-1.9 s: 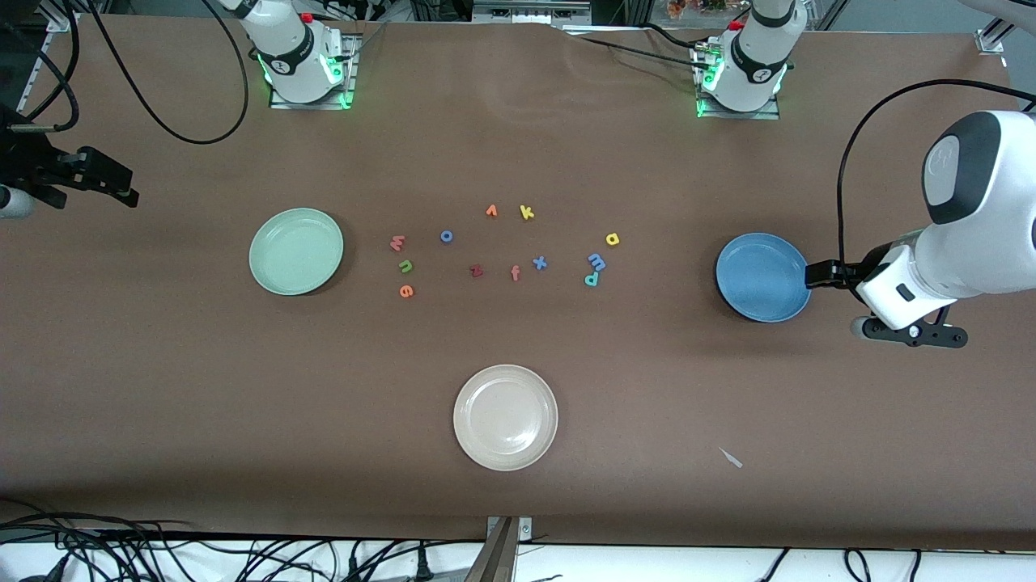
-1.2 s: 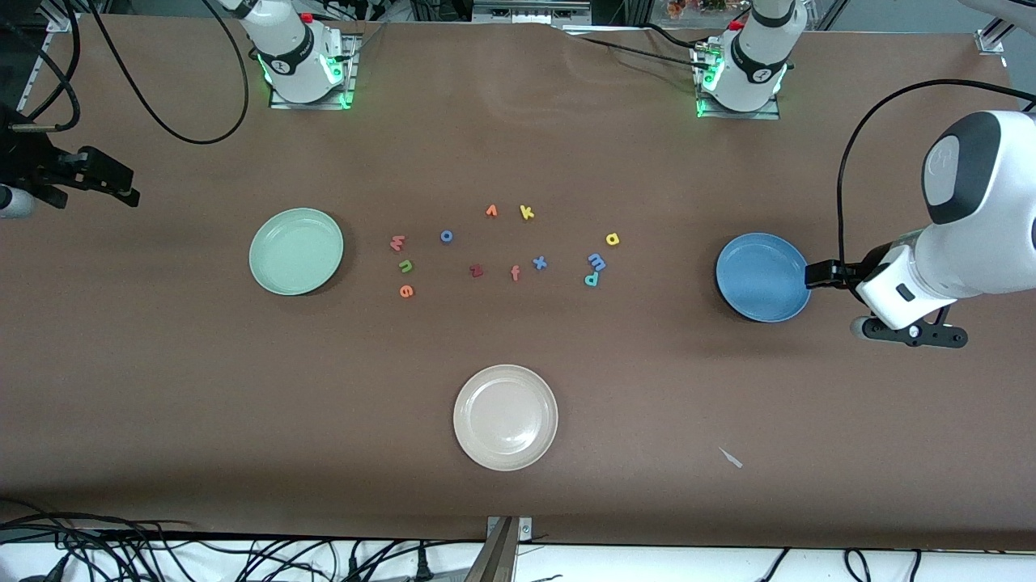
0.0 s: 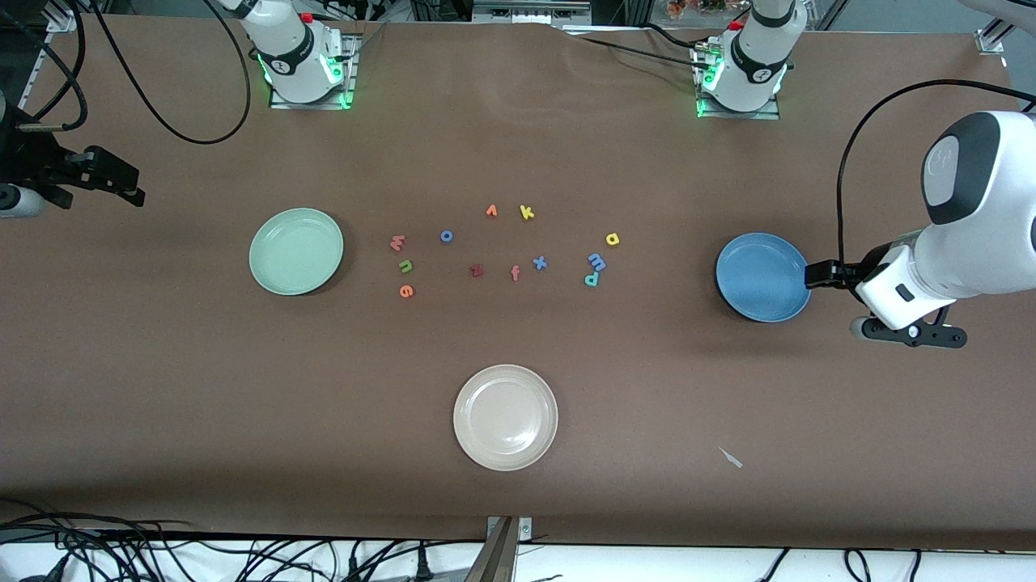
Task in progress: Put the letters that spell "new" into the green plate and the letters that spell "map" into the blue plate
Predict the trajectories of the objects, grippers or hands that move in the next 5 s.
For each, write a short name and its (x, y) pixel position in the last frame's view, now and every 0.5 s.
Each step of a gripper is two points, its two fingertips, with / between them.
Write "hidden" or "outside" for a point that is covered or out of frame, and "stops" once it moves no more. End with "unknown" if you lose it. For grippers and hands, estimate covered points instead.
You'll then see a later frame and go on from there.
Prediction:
robot's right gripper: (73, 203)/(140, 201) (74, 203)/(140, 200) (74, 203)/(140, 200) (74, 203)/(140, 200) (74, 203)/(140, 200) (74, 203)/(140, 200) (74, 203)/(140, 200) (74, 202)/(141, 200) (76, 200)/(142, 198) (78, 194)/(143, 193) (94, 185)/(158, 188)

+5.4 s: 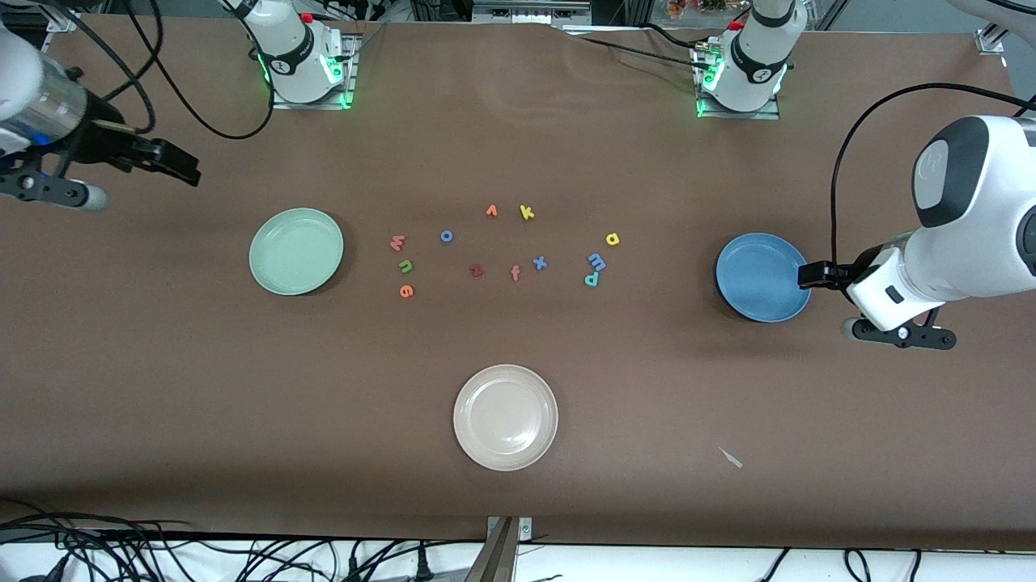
robot's left gripper: (803, 282)/(858, 289) (802, 282)/(857, 289) (802, 283)/(857, 289) (774, 283)/(826, 287) (702, 275)/(750, 272) (658, 259)/(701, 251) (615, 249)/(652, 239) (601, 244)/(630, 235) (601, 241)/(625, 233) stops
robot's right gripper: (135, 167)/(196, 180) (254, 173)/(308, 191) (307, 211)/(353, 234) (345, 226)/(385, 250) (363, 223)/(394, 240) (380, 225)/(407, 238) (386, 227)/(412, 239) (388, 227)/(415, 238) (388, 227)/(414, 238) (385, 239)/(409, 249) (393, 245)/(403, 249)

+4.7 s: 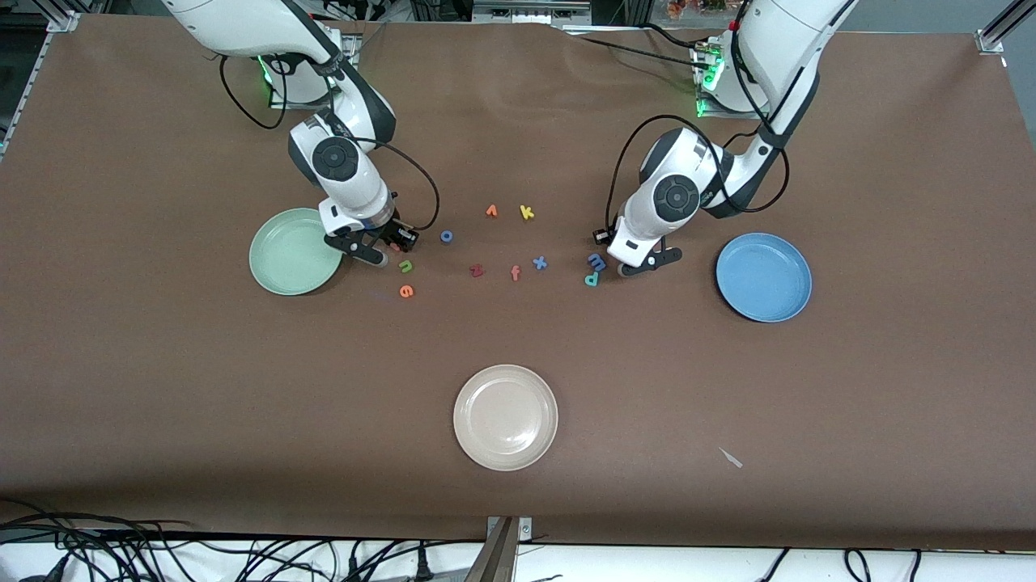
red letter w: (397, 243) (391, 245) (322, 244) (278, 238) (292, 236) stops
robot's left gripper: (605, 239)/(620, 235) (606, 239)/(617, 235) (606, 239)/(617, 235) (607, 238)/(618, 235) (612, 239)/(624, 235) (660, 253)/(673, 249) (739, 268)/(752, 266) (769, 275)/(782, 274) (784, 279)/(799, 278) (753, 290)/(790, 288) (682, 286)/(724, 273)
robot's right gripper: (388, 242)/(406, 249) (389, 245)/(399, 249) (324, 241)/(337, 245) (269, 235)/(282, 238) (281, 233)/(298, 236) (281, 242)/(323, 247) (343, 262)/(387, 263) (378, 265)/(417, 274) (385, 259)/(423, 270) (396, 269)/(409, 273) (371, 280)/(384, 285)

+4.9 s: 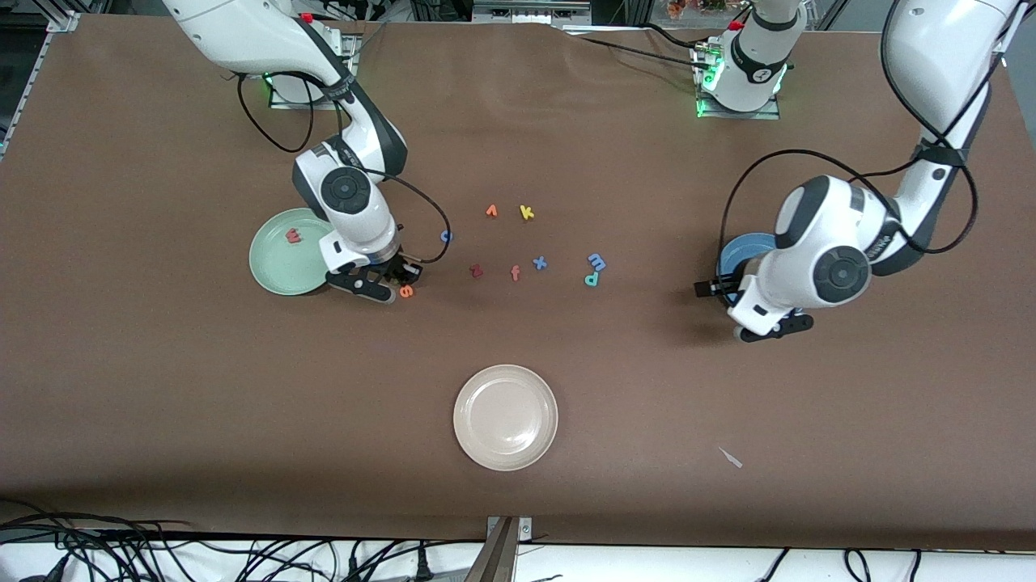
orange letter e: (406, 291) (406, 291) (406, 291) (406, 291) (406, 291) hidden hidden (406, 291) (403, 293) (355, 287) (293, 271)
robot's left gripper: (702, 287)/(744, 277) (647, 283)/(686, 267) (614, 289)/(649, 271) (604, 296)/(636, 277) (597, 309)/(627, 288) (582, 300)/(612, 281) (577, 295)/(607, 277) (572, 292)/(602, 273) (571, 286)/(598, 269) stops
robot's right gripper: (389, 279)/(402, 283) (301, 269)/(315, 273) (300, 245)/(314, 249) (307, 239)/(327, 246) (295, 246)/(335, 259) (356, 266)/(391, 287) (386, 275)/(409, 301) (404, 283)/(415, 296) (405, 286)/(413, 295) (363, 284)/(372, 293) (291, 258)/(302, 266)

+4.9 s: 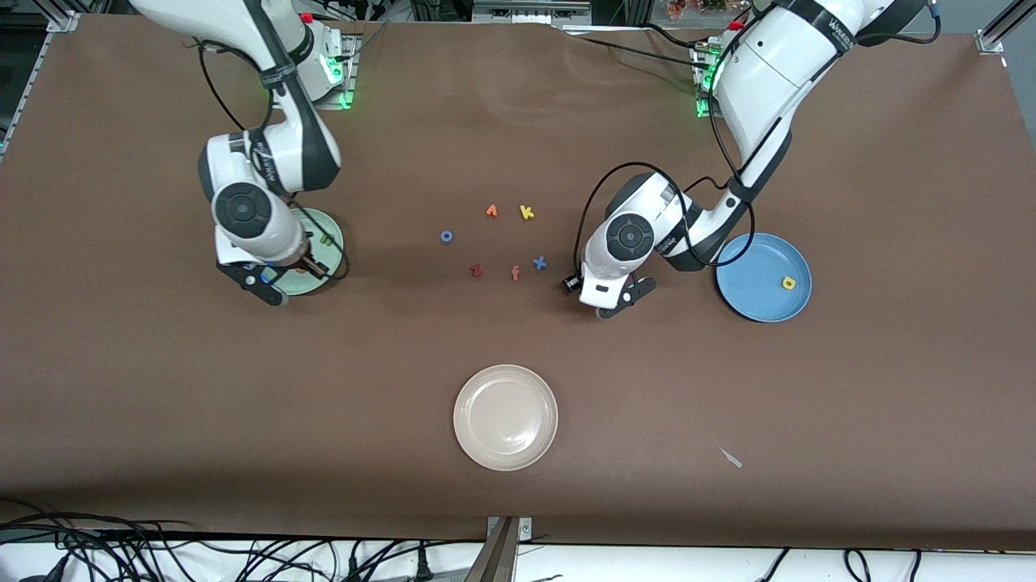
robot's right gripper: (299, 260)/(310, 268) (282, 253)/(307, 268) (270, 256)/(313, 277) (191, 249)/(247, 259) (125, 215)/(186, 220) (77, 219)/(142, 227) (89, 215)/(152, 219) (78, 193)/(141, 198) (79, 196)/(143, 198) (77, 197)/(141, 198) (76, 206)/(140, 207)

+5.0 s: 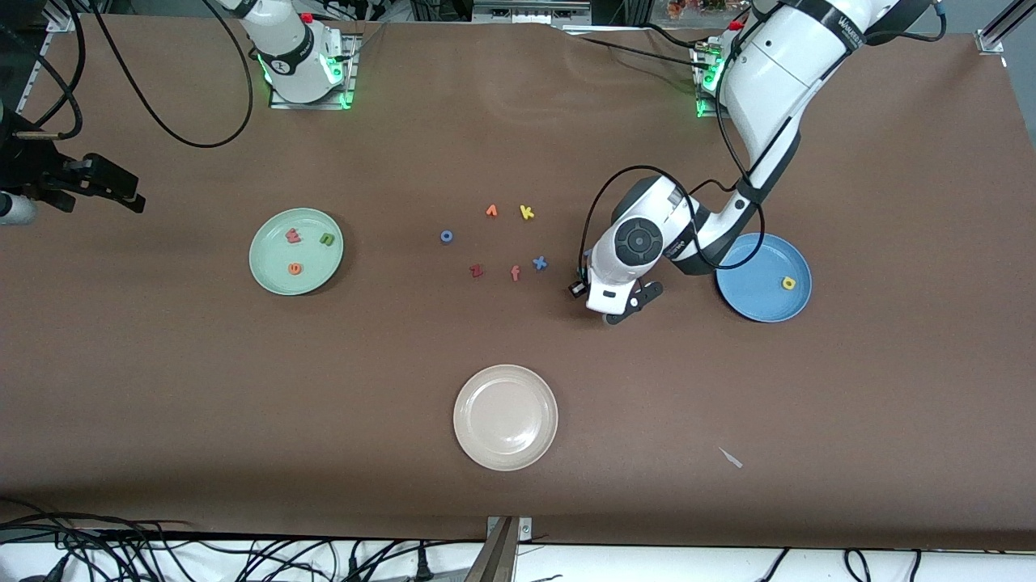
robot's left gripper: (584, 286)/(594, 279) (583, 284)/(595, 276) (575, 279)/(591, 269) (576, 279)/(591, 268) (575, 274)/(590, 265) (577, 272)/(587, 266) (587, 273)/(597, 266) (691, 259)/(704, 254) (776, 270)/(789, 267) (754, 280)/(785, 274) (669, 266)/(713, 254)

